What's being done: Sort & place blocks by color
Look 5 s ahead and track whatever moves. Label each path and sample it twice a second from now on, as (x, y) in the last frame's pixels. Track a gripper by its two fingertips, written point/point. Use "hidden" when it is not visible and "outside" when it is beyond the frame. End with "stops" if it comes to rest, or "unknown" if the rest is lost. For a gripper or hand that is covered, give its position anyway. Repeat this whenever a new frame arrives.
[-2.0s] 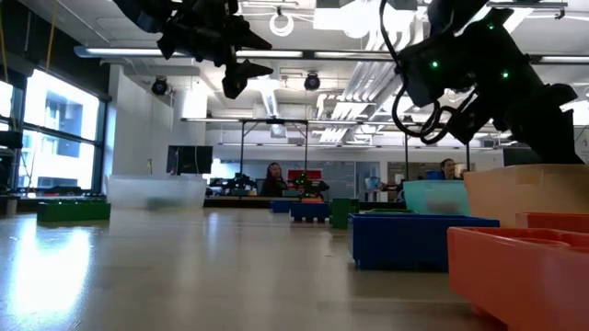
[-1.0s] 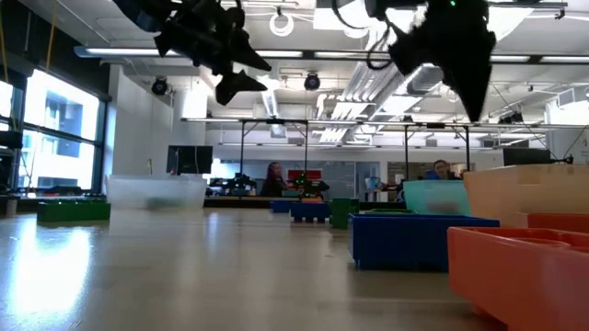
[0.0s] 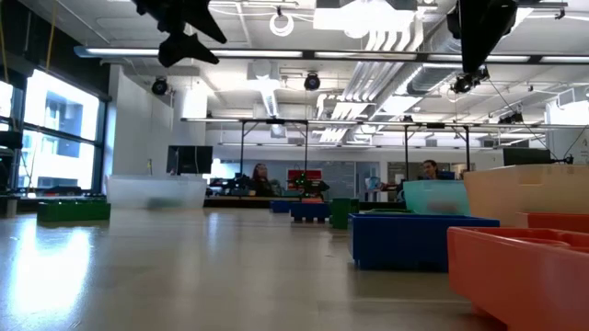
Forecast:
long red block: (572, 230) (572, 230) (572, 230) (572, 230) (539, 195) (493, 162) (432, 132) (399, 120) (423, 131) (441, 150) (450, 172)
robot's left gripper: (218, 62)/(226, 45) (213, 65)/(220, 48) (206, 70)/(214, 54) (205, 72)/(212, 56) (202, 74)/(209, 60) (201, 76)/(209, 63) (201, 76)/(208, 64) (203, 77)/(209, 67) (237, 71)/(244, 62) (265, 99)/(270, 90) (291, 128)/(296, 121)
robot's right gripper: (469, 34)/(470, 72) (525, 99)/(514, 125) (575, 209)/(552, 203) outside outside (461, 158)/(462, 159) (401, 125)/(405, 127) (397, 129)/(404, 129) (423, 138)/(431, 136) (443, 157)/(451, 155) (438, 179)/(447, 178)

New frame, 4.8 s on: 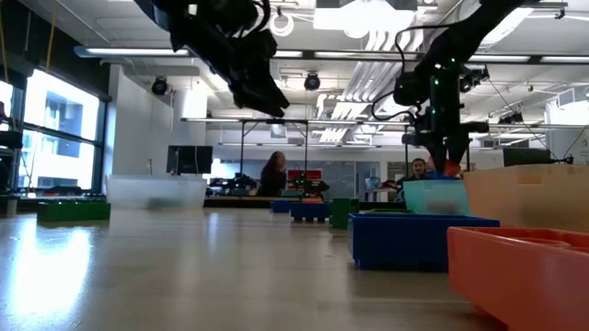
long blue block: (310, 211) (310, 211) (310, 211) (310, 211) (310, 205) (311, 199) (311, 192) (307, 132) (305, 81) (310, 66) (314, 52)
robot's left gripper: (282, 114)/(287, 106) (306, 147)/(310, 142) (311, 179)/(313, 176) (314, 179)/(310, 178) (310, 202)/(306, 205) (310, 212)/(308, 214) (304, 193)/(303, 194) (296, 131)/(297, 130) (290, 88)/(292, 88) (302, 65)/(305, 66) (303, 57)/(307, 58)
robot's right gripper: (442, 173)/(450, 171) (442, 183)/(451, 181) (437, 184)/(449, 183) (436, 185)/(455, 182) (435, 185)/(455, 182) (435, 185)/(455, 183) (423, 151)/(440, 150) (381, 96)/(397, 103) (324, 29)/(339, 47) (308, 37)/(325, 54) (309, 44)/(321, 57)

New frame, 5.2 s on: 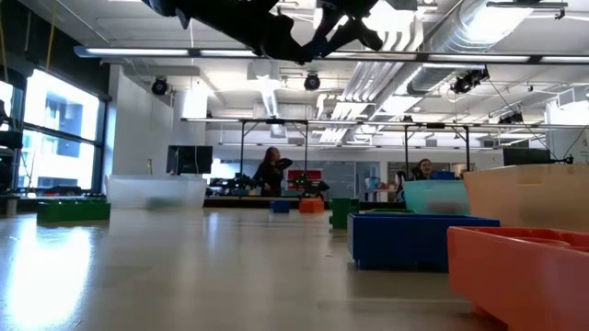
long blue block: (316, 46) (317, 55) (338, 69) (395, 77) (444, 101) (559, 110) hidden hidden hidden hidden hidden
robot's left gripper: (304, 54)/(308, 56) (305, 51)/(312, 53) (300, 59)/(309, 62) (286, 77)/(294, 84) (285, 79)/(294, 85) (285, 80)/(294, 85) (284, 86)/(294, 88) (278, 69)/(290, 69) (232, 80)/(247, 73) (220, 92)/(235, 83) (214, 94)/(229, 86)
robot's right gripper: (313, 48)/(318, 54) (312, 48)/(317, 53) (341, 67)/(346, 71) (398, 72)/(402, 73) (448, 92)/(452, 92) (563, 102)/(567, 102) outside outside outside outside (534, 146)/(538, 141)

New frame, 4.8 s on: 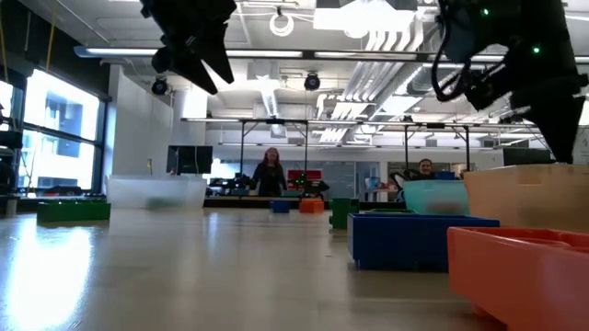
robot's left gripper: (218, 92)/(233, 83) (211, 96)/(226, 88) (207, 98)/(222, 91) (204, 99)/(219, 95) (201, 106)/(214, 105) (203, 108)/(216, 107) (202, 109)/(215, 108) (205, 108)/(218, 107) stops
robot's right gripper: (566, 160)/(567, 154) (488, 124)/(493, 123) (414, 98)/(422, 104) (344, 72)/(354, 85) (329, 62)/(341, 75) (317, 71)/(328, 80) (314, 120)/(313, 120) (326, 163)/(313, 156) (323, 190)/(306, 184) (319, 200)/(301, 192) (324, 204)/(306, 198)

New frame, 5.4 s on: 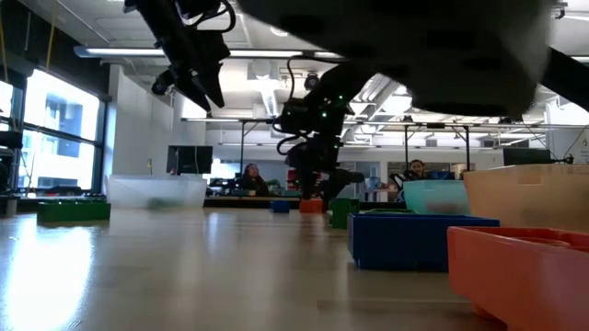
small red block: (312, 206) (310, 198) (305, 177) (326, 149) (371, 149) (414, 151) (438, 169) (446, 191) hidden hidden hidden
robot's left gripper: (208, 108)/(220, 106) (208, 108)/(221, 106) (209, 107)/(222, 105) (211, 105)/(224, 103) (206, 107)/(220, 105) (206, 107)/(220, 105) (206, 107)/(221, 105) (201, 114)/(216, 110) (169, 125)/(185, 117) (139, 137)/(157, 129) (95, 169)/(117, 166)
robot's right gripper: (325, 212)/(308, 206) (328, 214)/(321, 212) (310, 179)/(309, 177) (324, 142)/(326, 143) (384, 156)/(386, 155) (415, 152)/(421, 150) (438, 175)/(446, 174) (447, 184)/(458, 182) (441, 185)/(458, 182) (440, 184)/(454, 182) (430, 181)/(444, 180)

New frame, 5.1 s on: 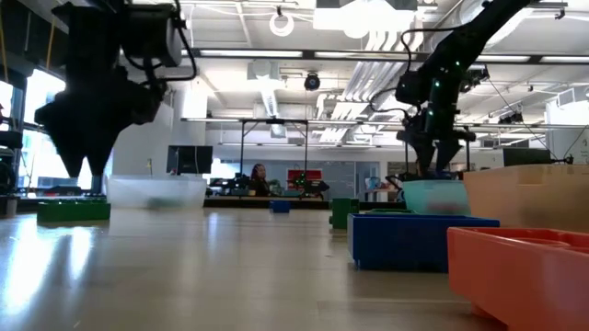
long green block: (74, 211) (74, 211) (75, 211) (122, 181) (194, 130) (232, 96) (199, 122) (179, 160) (174, 178) (168, 187) (162, 197)
robot's left gripper: (86, 175)/(108, 173) (58, 204)/(81, 204) (64, 218)/(78, 219) (105, 201)/(111, 199) (194, 140)/(199, 128) (235, 106)/(241, 97) (185, 131)/(193, 129) (165, 164)/(173, 165) (160, 179)/(170, 180) (164, 178)/(177, 179) (169, 163)/(183, 163)
robot's right gripper: (424, 175)/(438, 174) (400, 142)/(413, 143) (393, 137)/(406, 138) (363, 125)/(374, 132) (323, 83)/(327, 97) (299, 50)/(301, 65) (296, 45)/(297, 62) (304, 69)/(309, 85) (306, 75)/(314, 91) (312, 70)/(324, 89) (338, 61)/(354, 85)

